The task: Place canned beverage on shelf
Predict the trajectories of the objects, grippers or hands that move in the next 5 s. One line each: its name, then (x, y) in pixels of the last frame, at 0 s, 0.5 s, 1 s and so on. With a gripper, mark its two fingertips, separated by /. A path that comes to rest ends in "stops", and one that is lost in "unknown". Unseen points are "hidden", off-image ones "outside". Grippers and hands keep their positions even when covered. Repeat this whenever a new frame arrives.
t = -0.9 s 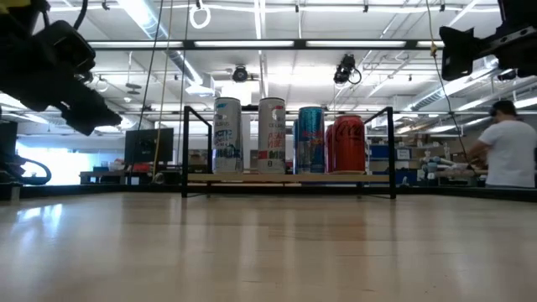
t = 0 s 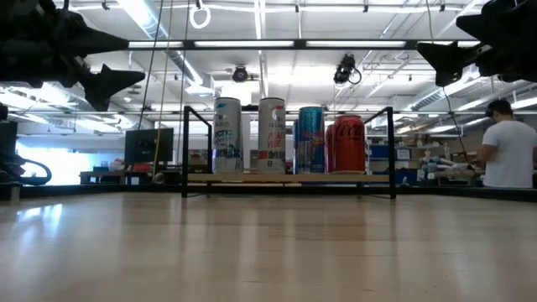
robot's left gripper: (144, 78)/(129, 49) (144, 79)/(129, 49) (144, 79)/(129, 49) (144, 79)/(129, 49) (150, 87)/(143, 62) (151, 91)/(148, 68) stops

